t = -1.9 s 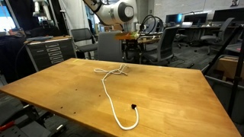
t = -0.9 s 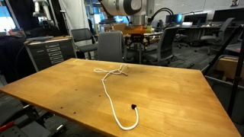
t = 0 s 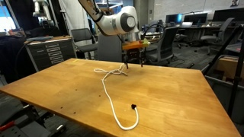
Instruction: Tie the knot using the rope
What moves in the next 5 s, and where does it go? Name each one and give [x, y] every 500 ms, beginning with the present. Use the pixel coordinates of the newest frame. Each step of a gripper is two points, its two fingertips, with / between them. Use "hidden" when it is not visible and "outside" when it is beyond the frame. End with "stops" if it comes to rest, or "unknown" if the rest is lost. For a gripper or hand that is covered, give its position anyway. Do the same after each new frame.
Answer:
gripper: [142, 67]/[128, 69] [131, 71]/[118, 71] [129, 73]/[118, 74] [131, 73]/[123, 74] [135, 75]/[133, 75] [134, 75]/[133, 76] [141, 70]/[131, 71] [142, 74]/[129, 75] [140, 78]/[130, 79] [136, 77]/[131, 78] [134, 77]/[131, 77]

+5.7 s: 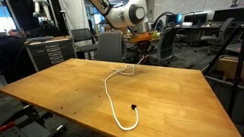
white rope: [122, 94] [136, 94] [138, 96] [138, 97] [138, 97] [139, 96] stops
gripper: [147, 60]/[146, 60] [185, 61]/[183, 61] [183, 81]/[180, 81] [147, 79]/[136, 76] [137, 76]/[127, 70] [132, 78]/[126, 73] [134, 71]/[133, 70] [133, 59]/[132, 59] [139, 60]/[134, 59] [155, 74]/[145, 70] [162, 71]/[150, 68]

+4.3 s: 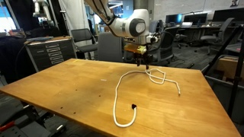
white rope: [140, 95] [140, 95] [140, 95] [139, 95] [137, 94] [136, 92] [133, 92] [128, 92] stops
gripper: [147, 69]/[139, 66] [157, 74]/[146, 70] [168, 72]/[156, 69] [164, 81]/[156, 78] [159, 77]/[158, 77] [154, 68]/[153, 68] [147, 67]/[146, 67] [133, 67]/[132, 67] [141, 72]/[134, 70] [152, 72]/[141, 69] [147, 71]/[140, 67]

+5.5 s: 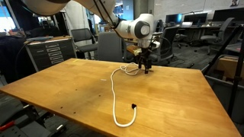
white rope: [126, 92] [126, 92] [126, 92] [126, 92] [126, 92] [126, 92] [126, 92] [126, 92] [132, 89] [150, 79] [157, 68]
gripper: [147, 74]/[140, 69] [152, 71]/[147, 66] [151, 75]/[147, 70] [151, 73]/[149, 71] [150, 73]/[149, 71] [155, 72]/[152, 66] [154, 74]/[151, 69] [153, 73]/[152, 72] [160, 64]/[159, 64] [182, 27]/[182, 27] outside

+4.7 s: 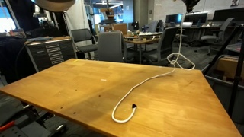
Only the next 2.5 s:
white rope: [156, 76] [156, 64] [140, 64] [128, 70] [128, 76] [132, 83]
gripper: [191, 12]/[191, 11] outside outside [130, 3]/[130, 3] [141, 24]/[141, 23] [157, 25]/[152, 26]

